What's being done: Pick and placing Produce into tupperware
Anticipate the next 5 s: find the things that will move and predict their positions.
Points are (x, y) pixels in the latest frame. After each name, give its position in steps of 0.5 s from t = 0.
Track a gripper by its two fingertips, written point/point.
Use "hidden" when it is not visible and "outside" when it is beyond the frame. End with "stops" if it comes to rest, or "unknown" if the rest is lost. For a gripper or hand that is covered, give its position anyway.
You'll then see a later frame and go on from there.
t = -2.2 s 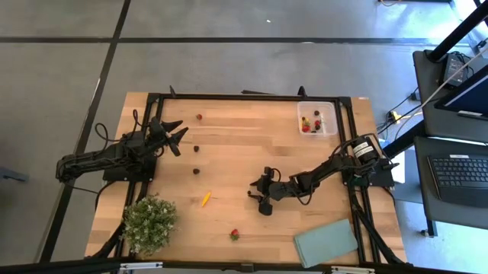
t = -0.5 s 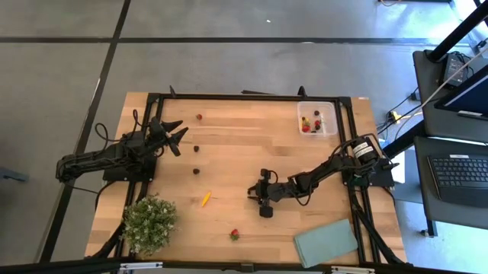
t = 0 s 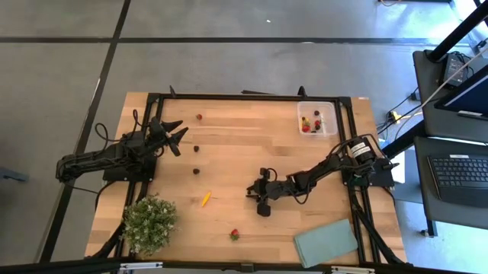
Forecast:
blackberry: (249, 193) (248, 192) (262, 151) hidden hidden hidden (314, 126) (314, 126) hidden (314, 126) (314, 126)
robot's left gripper: (183, 121)/(188, 127) (183, 121)/(188, 127) (183, 122)/(188, 128) (183, 121)/(188, 127) (183, 121)/(188, 127) (183, 121)/(188, 127) (183, 121)/(188, 127) (183, 121)/(188, 127) (183, 121)/(188, 127) (182, 120)/(188, 125) (188, 110)/(195, 113)
robot's right gripper: (248, 196)/(248, 190) (248, 194)/(248, 191) (261, 153)/(262, 152) (307, 121)/(309, 120) (310, 121)/(313, 120) (310, 121)/(314, 119) (307, 119)/(314, 117) (289, 104)/(296, 99) (278, 138)/(281, 130) (276, 151)/(278, 143) (275, 148)/(277, 139)

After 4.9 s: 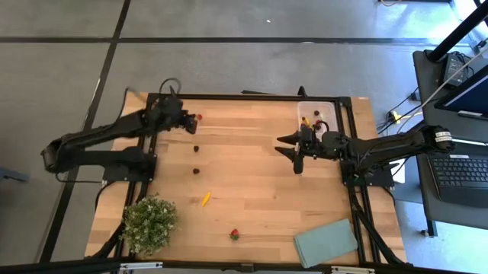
red raspberry: (199, 116) hidden hidden hidden hidden hidden hidden hidden hidden (301, 108) (309, 110)
robot's left gripper: (188, 111)/(195, 115) (191, 106)/(198, 110) (190, 115)/(196, 119) (194, 115)/(200, 119) (193, 117)/(200, 121) (193, 117)/(199, 121) (195, 120)/(198, 121) (200, 118)/(200, 118) (247, 100)/(247, 100) (293, 111)/(293, 111) (308, 114)/(308, 114)
robot's right gripper: (275, 148)/(277, 139) (275, 148)/(277, 140) (275, 148)/(277, 140) (275, 148)/(277, 140) (275, 148)/(277, 140) (275, 148)/(277, 140) (275, 148)/(277, 140) (276, 147)/(277, 139) (292, 128)/(294, 118) (293, 124)/(295, 112) (297, 122)/(299, 110)

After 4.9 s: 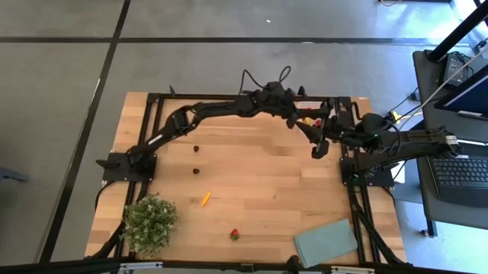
robot's left gripper: (307, 115)/(307, 115) (306, 116)/(306, 116) (305, 118)/(305, 118) (303, 119)/(303, 120) (304, 122)/(304, 122) (291, 101)/(291, 103) (271, 84)/(272, 87) (224, 62)/(227, 67) (200, 97)/(202, 103) (208, 157)/(208, 164) (206, 171)/(206, 181)
robot's right gripper: (296, 122)/(299, 110) (295, 122)/(298, 111) (295, 122)/(298, 111) (295, 123)/(297, 111) (294, 124)/(297, 112) (299, 122)/(302, 110) (297, 124)/(300, 113) (296, 123)/(299, 112) (290, 125)/(294, 114) (285, 126)/(289, 115) (282, 127)/(286, 116)

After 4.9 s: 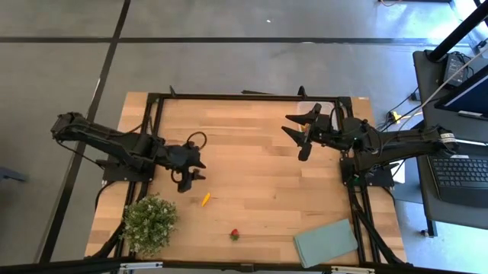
yellow baby corn: (206, 199) (206, 199) hidden hidden hidden hidden hidden hidden (264, 127) (276, 125) (297, 120)
robot's left gripper: (206, 168)/(206, 177) (205, 178)/(207, 190) (202, 189)/(205, 200) (203, 192)/(208, 202) (200, 192)/(205, 201) (197, 190)/(201, 197) (194, 190)/(196, 194) (208, 187)/(208, 188) (252, 141)/(252, 141) (293, 124)/(293, 124) (308, 118)/(308, 118)
robot's right gripper: (282, 127)/(286, 116) (282, 127)/(286, 116) (282, 127)/(286, 116) (282, 127)/(286, 116) (282, 127)/(286, 116) (282, 126)/(286, 115) (282, 126)/(286, 115) (282, 126)/(286, 115) (304, 107)/(310, 97) (310, 105)/(316, 95) (312, 105)/(318, 95)

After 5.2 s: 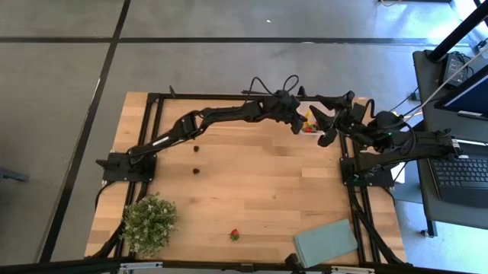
robot's left gripper: (307, 119)/(307, 119) (306, 119)/(306, 120) (307, 119)/(308, 121) (307, 116)/(309, 122) (271, 95)/(273, 103) (221, 92)/(224, 101) (190, 110)/(194, 118) (187, 138)/(193, 143) (193, 139)/(200, 142) (196, 145)/(203, 147) (194, 146)/(201, 149)
robot's right gripper: (311, 106)/(316, 96) (310, 107)/(315, 97) (309, 107)/(315, 97) (309, 107)/(315, 97) (312, 108)/(317, 97) (310, 109)/(316, 99) (306, 111)/(311, 101) (297, 114)/(303, 104) stops

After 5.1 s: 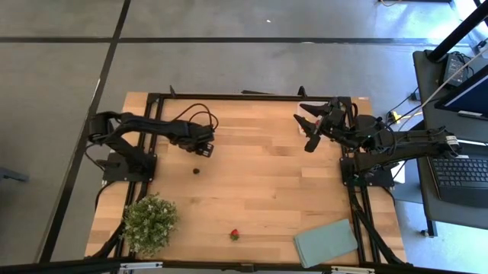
robot's left gripper: (193, 147)/(200, 149) (195, 148)/(201, 150) (198, 148)/(201, 149) (228, 123)/(230, 126) (241, 125)/(241, 129) (243, 129)/(243, 133) (243, 127)/(243, 131) (243, 123)/(244, 128) (243, 124)/(244, 128) (243, 123)/(244, 131) (244, 121)/(244, 134)
robot's right gripper: (294, 115)/(300, 105) (294, 115)/(300, 105) (294, 116)/(299, 107) (290, 116)/(293, 113) (267, 120)/(266, 120) (254, 123)/(253, 123) (238, 126)/(238, 124) stops

